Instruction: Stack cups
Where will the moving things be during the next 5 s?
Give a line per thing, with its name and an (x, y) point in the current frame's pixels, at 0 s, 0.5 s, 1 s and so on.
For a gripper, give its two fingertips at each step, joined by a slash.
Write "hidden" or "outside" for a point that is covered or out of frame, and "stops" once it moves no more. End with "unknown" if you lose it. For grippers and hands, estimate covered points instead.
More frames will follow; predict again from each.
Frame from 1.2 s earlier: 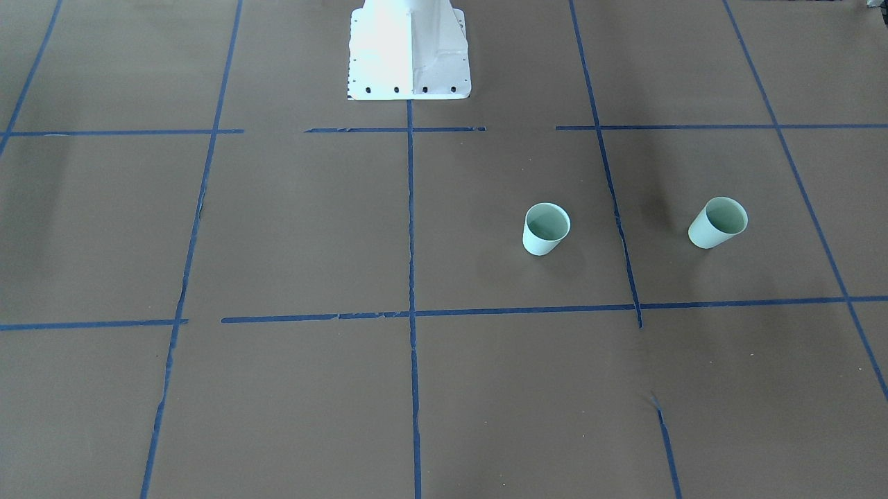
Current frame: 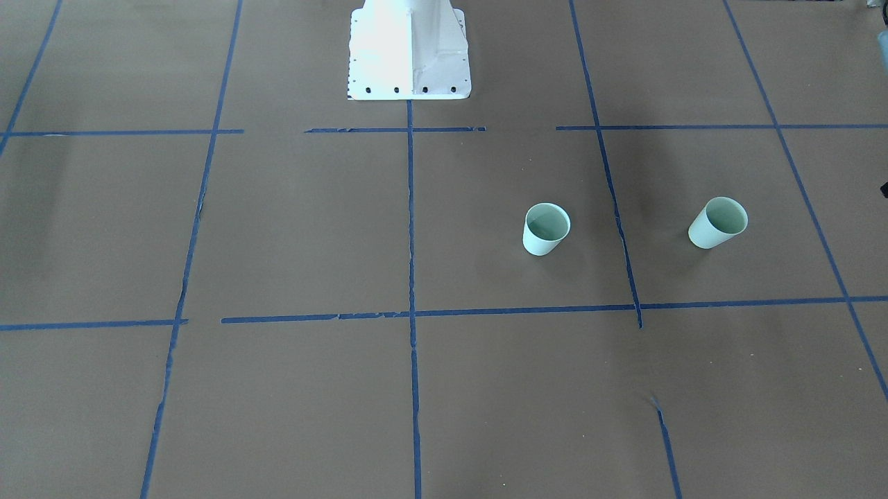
mint green cup: (717, 222) (717, 222) (717, 222) (717, 222) (717, 222) (718, 220) (727, 203) (735, 186) (672, 187) (605, 188) (570, 199)
robot's left gripper: outside (853, 213)/(806, 213) (808, 221)/(763, 222) (778, 223)/(735, 222) (763, 224)/(723, 223) (747, 225)/(728, 225) (737, 208)/(735, 208) (758, 185)/(756, 185) (711, 186)/(709, 186) (597, 184)/(595, 184) (587, 206)/(585, 206)

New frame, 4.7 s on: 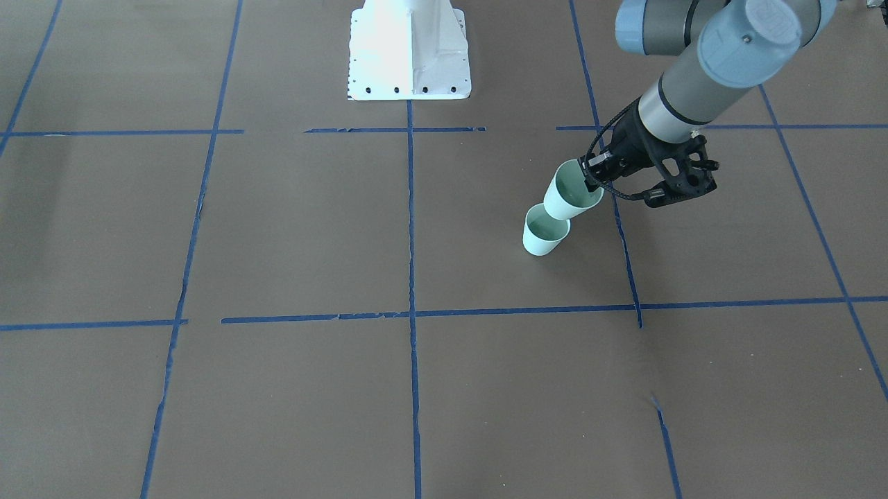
mint green cup: (573, 189) (567, 208) (561, 207) (555, 204) (553, 210) (550, 218) stops
robot's left gripper: (588, 196)/(587, 196) (584, 208)/(583, 209) (579, 205)/(578, 206) (574, 202)/(572, 203) (580, 201)/(563, 204) (603, 189)/(557, 194) (696, 184)/(647, 189) (882, 184)/(819, 183) outside outside outside

